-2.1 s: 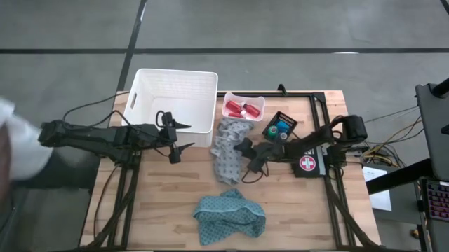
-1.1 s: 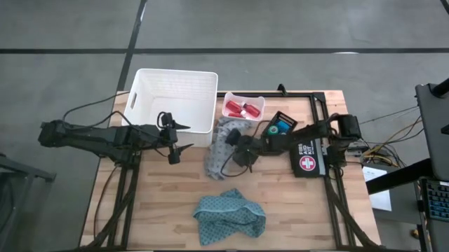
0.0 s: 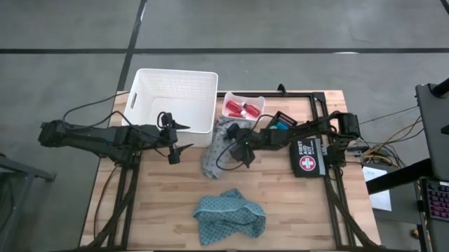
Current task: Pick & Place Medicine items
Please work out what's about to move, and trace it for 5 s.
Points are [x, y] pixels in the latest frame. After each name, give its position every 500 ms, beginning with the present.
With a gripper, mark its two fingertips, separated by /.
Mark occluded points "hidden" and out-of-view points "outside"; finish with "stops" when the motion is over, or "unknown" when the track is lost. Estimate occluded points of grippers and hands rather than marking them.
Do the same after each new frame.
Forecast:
robot's right gripper: [230, 152]/[224, 139] [227, 152]/[223, 136] [227, 152]/[223, 136] [227, 153]/[223, 136] [228, 155]/[222, 140] [230, 159]/[222, 145] [228, 160]/[220, 146] [221, 156]/[214, 142] stops

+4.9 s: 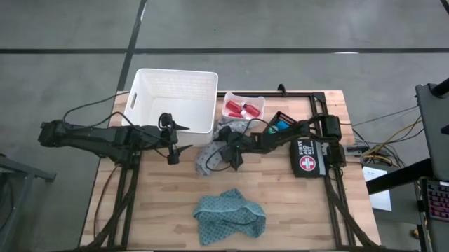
gray patterned cloth: [221, 145] [220, 146] [220, 146] [220, 146] [220, 146] [221, 146] [223, 145] [230, 141] [240, 131] [219, 115] [199, 98]
robot's right gripper: [219, 155]/[214, 140] [219, 158]/[213, 142] [218, 157]/[212, 142] [217, 158]/[212, 143] [216, 154]/[213, 145] [216, 151]/[214, 147] [218, 152]/[217, 148] [225, 151]/[223, 146] [233, 136]/[233, 131] [226, 116]/[226, 109] [198, 89]/[196, 82]

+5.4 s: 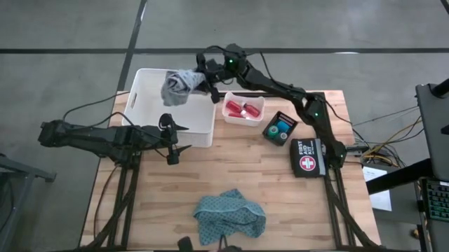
gray patterned cloth: [182, 85] [185, 91] [187, 97] [188, 102] [188, 107] [186, 110] [185, 113] stops
robot's right gripper: [187, 88]/[184, 82] [191, 91]/[190, 86] [196, 97]/[195, 92] [196, 103]/[196, 98] [196, 108]/[194, 97] [196, 110]/[194, 97] [195, 109]/[194, 97] [199, 110]/[196, 95] [206, 123]/[202, 109] [209, 148]/[205, 134] [211, 174]/[211, 158]

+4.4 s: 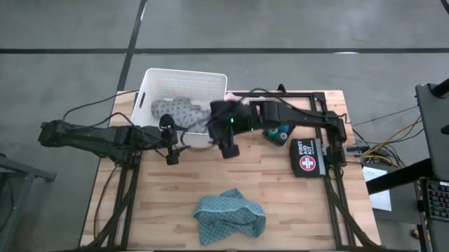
robot's left gripper: [188, 130]/[191, 145] [188, 130]/[191, 145] [188, 130]/[191, 145] [188, 130]/[191, 145] [190, 124]/[193, 140] [182, 150]/[173, 168] [158, 185]/[145, 200] [136, 208]/[120, 215] [144, 178]/[130, 193] [147, 182]/[135, 198] [149, 182]/[137, 197]
robot's right gripper: [210, 140]/[206, 126] [210, 170]/[208, 154] [216, 201]/[216, 184] [222, 233]/[219, 218] [223, 236]/[220, 220] [223, 235]/[220, 220] [225, 234]/[222, 219] [222, 230]/[220, 215] stops

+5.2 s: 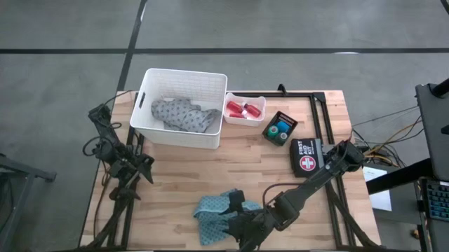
robot's right gripper: [223, 230]/[220, 215] [223, 230]/[220, 215] [224, 229]/[221, 214] [234, 215]/[234, 201] [229, 222]/[230, 209] [228, 225]/[230, 207] [230, 225]/[231, 205] [233, 222]/[234, 203] [233, 224]/[234, 205] [233, 224]/[234, 206] [233, 219]/[233, 210]

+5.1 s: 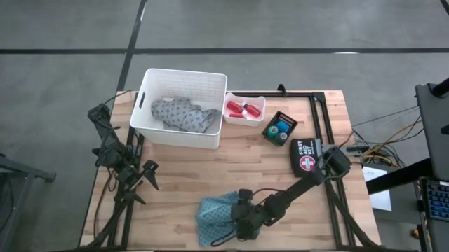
teal patterned cloth: [226, 218] [225, 214] [224, 194] [224, 169] [228, 121] [238, 62] [216, 69] [185, 80] [181, 86] [175, 101] [179, 104]
robot's right gripper: [233, 219]/[233, 211] [231, 212]/[231, 205] [231, 207]/[231, 200] [230, 170]/[232, 166] [234, 125]/[234, 120] [250, 70]/[253, 64] [229, 76]/[231, 69] [202, 81]/[205, 74] [198, 90]/[199, 84] [187, 104]/[188, 97] [192, 104]/[193, 98]

